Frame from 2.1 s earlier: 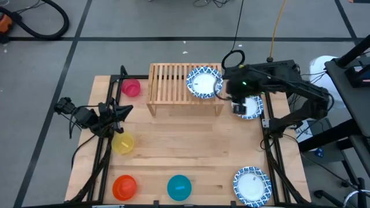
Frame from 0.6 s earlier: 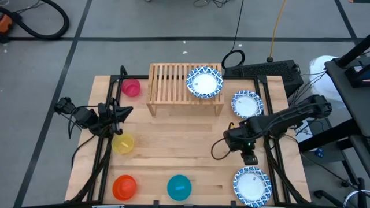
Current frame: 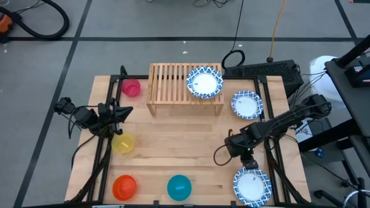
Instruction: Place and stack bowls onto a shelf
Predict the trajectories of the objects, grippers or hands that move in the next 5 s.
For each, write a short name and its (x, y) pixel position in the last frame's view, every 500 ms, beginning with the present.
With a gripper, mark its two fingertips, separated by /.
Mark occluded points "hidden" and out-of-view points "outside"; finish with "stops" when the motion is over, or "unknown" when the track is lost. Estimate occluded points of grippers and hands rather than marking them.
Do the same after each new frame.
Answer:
blue patterned paper bowl: (252, 187) (252, 187) (253, 188) (249, 188) (237, 183) (223, 165) (216, 133) (206, 86) (201, 71) (203, 72) (206, 78)
robot's right gripper: (243, 167)/(242, 163) (244, 171)/(243, 168) (243, 176)/(241, 173) (242, 175)/(242, 175) (231, 171)/(231, 171) (225, 150)/(225, 150) (223, 117)/(223, 117) (220, 74)/(220, 74) (212, 58)/(212, 58) (212, 59)/(212, 59) (214, 63)/(214, 63)

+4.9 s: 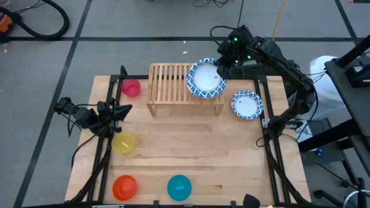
blue patterned paper bowl: (206, 77) (207, 81) (207, 84) stops
robot's right gripper: (214, 64)/(214, 64) (212, 69)/(212, 69) (211, 68)/(212, 66) (208, 64)/(210, 60) (232, 67)/(234, 62) (245, 81)/(248, 77) (248, 103)/(250, 99) (249, 116)/(250, 112) (246, 120)/(245, 115) stops

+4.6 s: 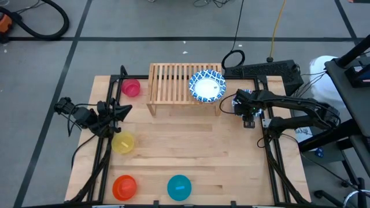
blue patterned paper bowl: (248, 103) (250, 99) (252, 94) (252, 87) (239, 72) (214, 80) (207, 83) (206, 86) (206, 83) stops
robot's right gripper: (242, 118)/(242, 114) (243, 119)/(243, 116) (246, 115)/(246, 115) (253, 98)/(253, 98) (240, 84)/(240, 84) (221, 93)/(221, 93) (212, 97)/(212, 97) (211, 95)/(210, 94) (214, 89)/(212, 84) (215, 92)/(214, 86) (224, 94)/(224, 87)

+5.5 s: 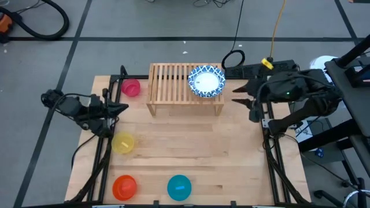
robot's left gripper: (130, 105)/(130, 106) (132, 114)/(132, 114) (138, 124)/(138, 124) (150, 121)/(150, 124) (161, 142)/(161, 145) (174, 168)/(175, 171) (174, 171)/(175, 174) (172, 175)/(173, 179) (172, 175)/(173, 178) (172, 174)/(173, 177) (174, 177)/(175, 180)
robot's right gripper: (234, 99)/(235, 91) (243, 108)/(242, 101) (255, 106)/(253, 99) (258, 106)/(257, 99) (263, 105)/(261, 97) (267, 113)/(264, 105) (277, 109)/(273, 102) (282, 107)/(278, 100) stops

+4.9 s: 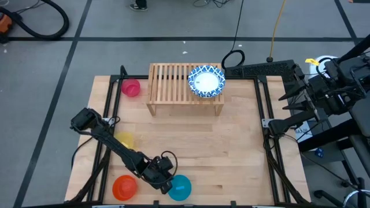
teal plastic bowl: (179, 188) (179, 188) (179, 189) (178, 188) (182, 180) (177, 133) (170, 96) (167, 80) stops
robot's left gripper: (173, 176)/(174, 180) (175, 177)/(176, 181) (175, 177)/(176, 180) (176, 178)/(176, 179) (178, 170)/(178, 170) (169, 122)/(169, 122) (161, 84)/(161, 84) (155, 71)/(156, 71) (159, 75)/(160, 75) (160, 73)/(162, 74) (162, 68)/(163, 69)

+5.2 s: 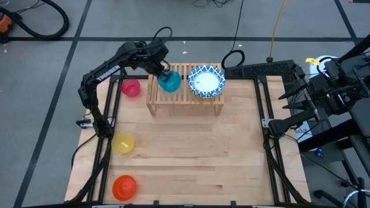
robot's left gripper: (159, 70)/(161, 71) (158, 91)/(158, 92) (154, 129)/(154, 130) (141, 130)/(141, 130) (130, 132)/(130, 132) (131, 144)/(131, 144) (127, 149)/(127, 149) (128, 148)/(130, 149) (128, 148)/(131, 149) (130, 151)/(132, 153) (131, 150)/(133, 153)
robot's right gripper: (282, 108)/(278, 100) (283, 111)/(279, 103) (287, 115)/(282, 107) (289, 117)/(283, 110) (291, 117)/(285, 110) (291, 117)/(285, 110) (291, 117)/(285, 110) (292, 116)/(286, 108) stops

